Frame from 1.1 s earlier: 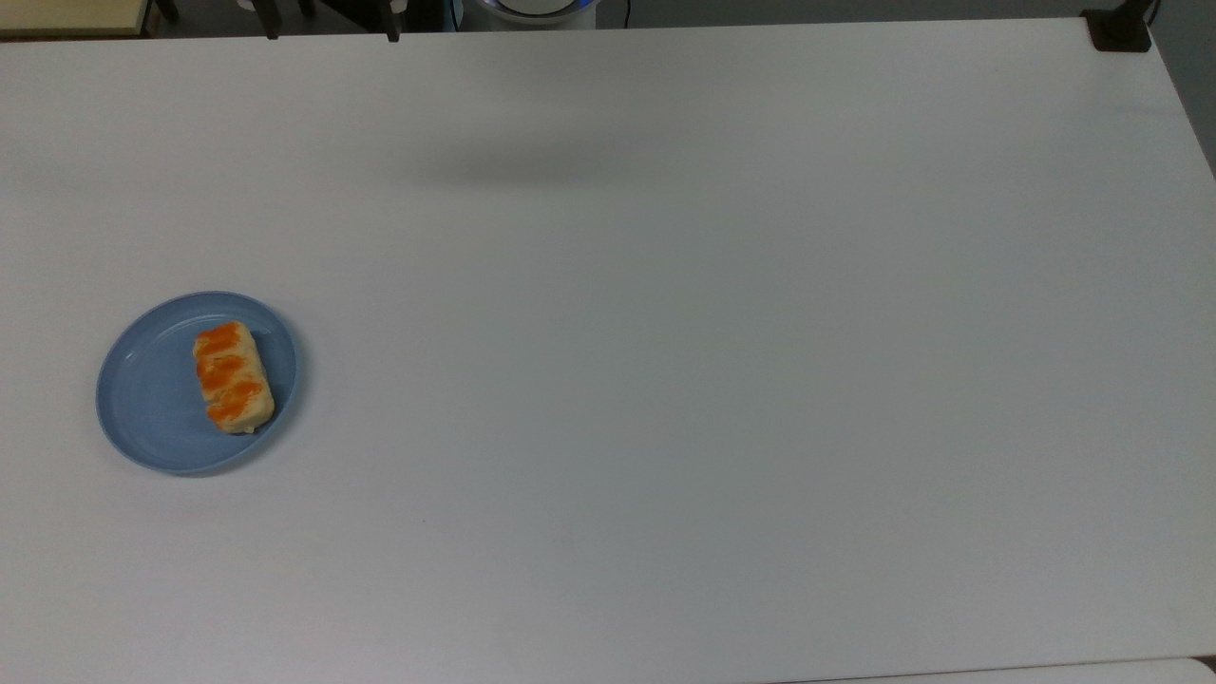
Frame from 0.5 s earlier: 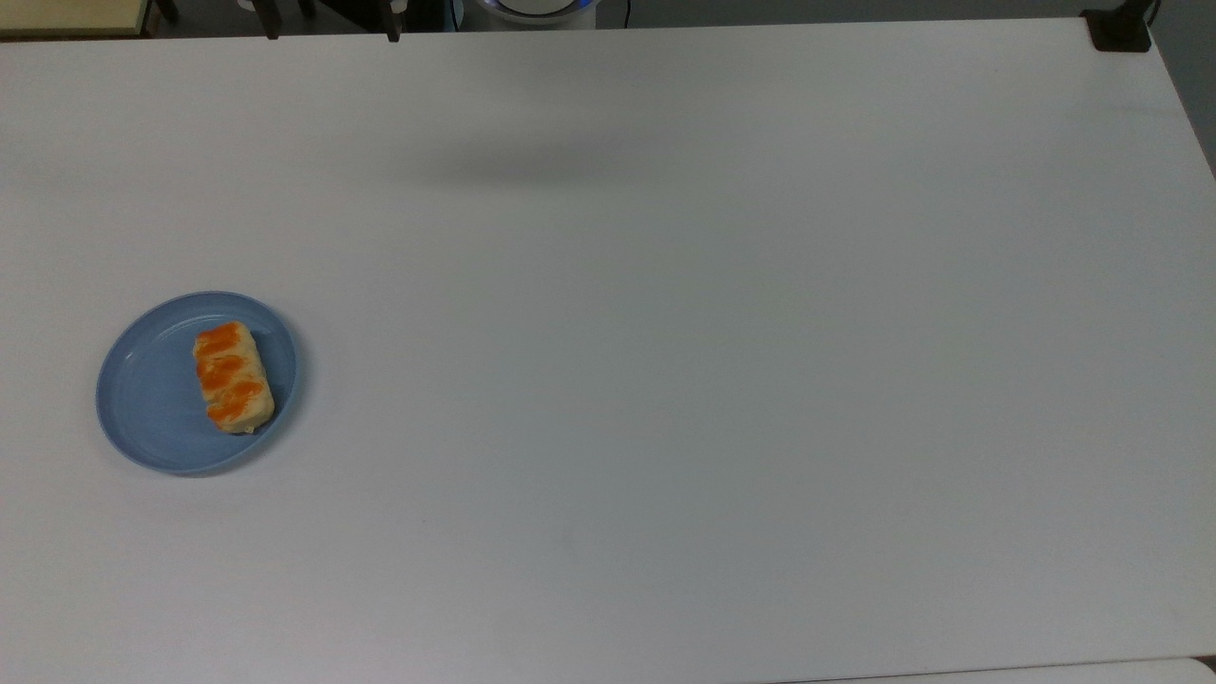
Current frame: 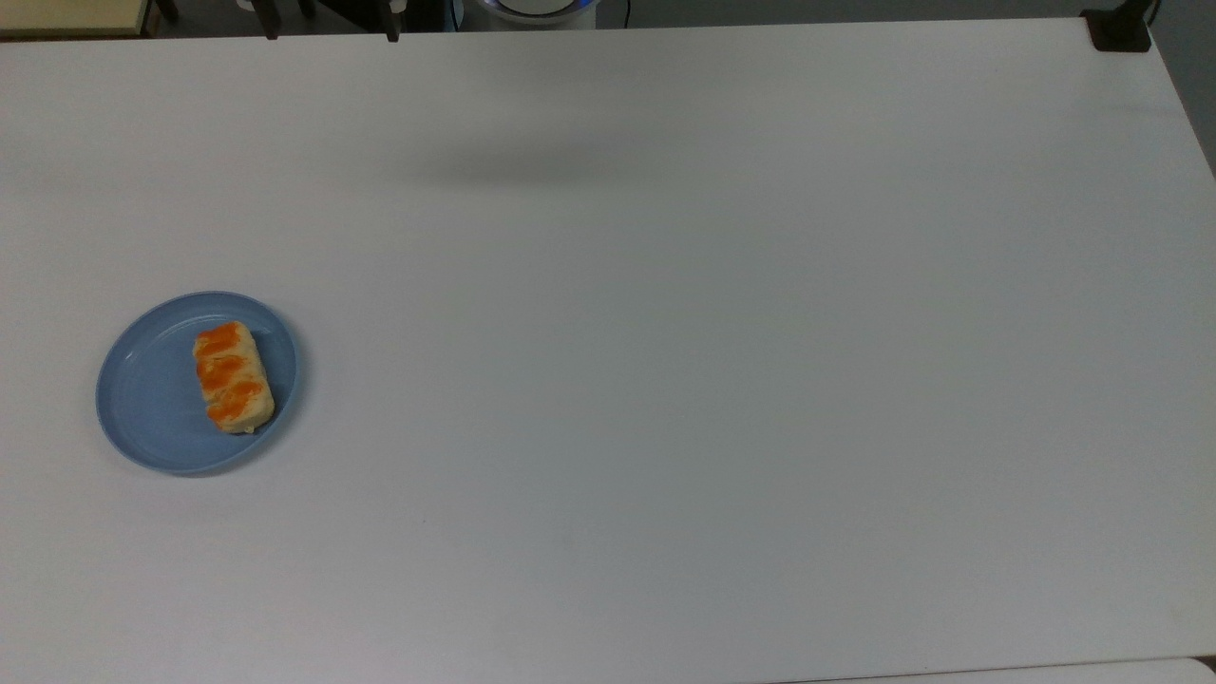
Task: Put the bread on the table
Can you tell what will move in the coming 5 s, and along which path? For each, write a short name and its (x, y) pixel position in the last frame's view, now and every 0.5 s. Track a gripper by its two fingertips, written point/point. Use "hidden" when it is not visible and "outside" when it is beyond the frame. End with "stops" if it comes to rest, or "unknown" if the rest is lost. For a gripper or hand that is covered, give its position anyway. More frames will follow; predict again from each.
golden bread roll: (234, 378) (234, 378) (234, 378) (234, 378) (234, 378) (232, 380) (227, 385) (198, 367) (103, 238) (54, 179) (58, 186)
gripper: (280, 38)/(388, 41) (282, 49)/(391, 47) (259, 69)/(368, 68) (182, 193)/(286, 193) (162, 271)/(260, 274) (157, 334)/(249, 339) (187, 368)/(256, 371) (191, 362)/(223, 364) (94, 220)/(126, 221) (55, 156)/(84, 157) (71, 177)/(106, 182)

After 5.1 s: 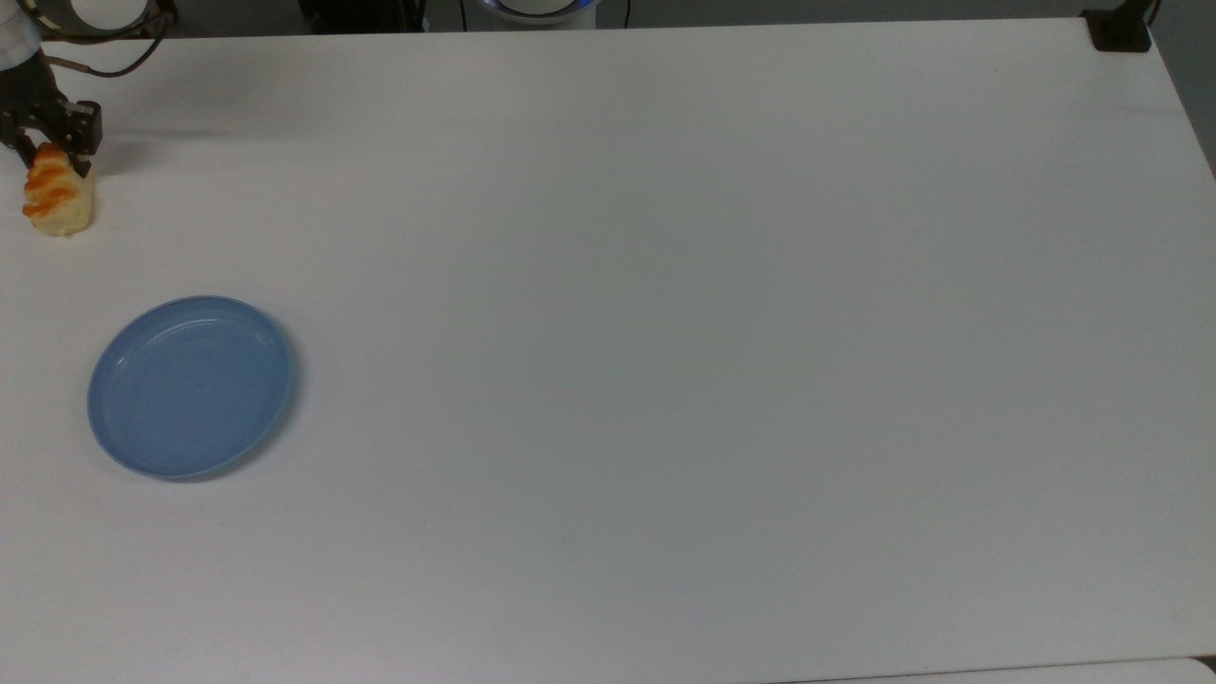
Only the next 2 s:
gripper: (66, 175)/(109, 182) (31, 147)/(108, 162) (93, 22)/(162, 43) (257, 35)/(335, 63) (280, 48)/(384, 60)

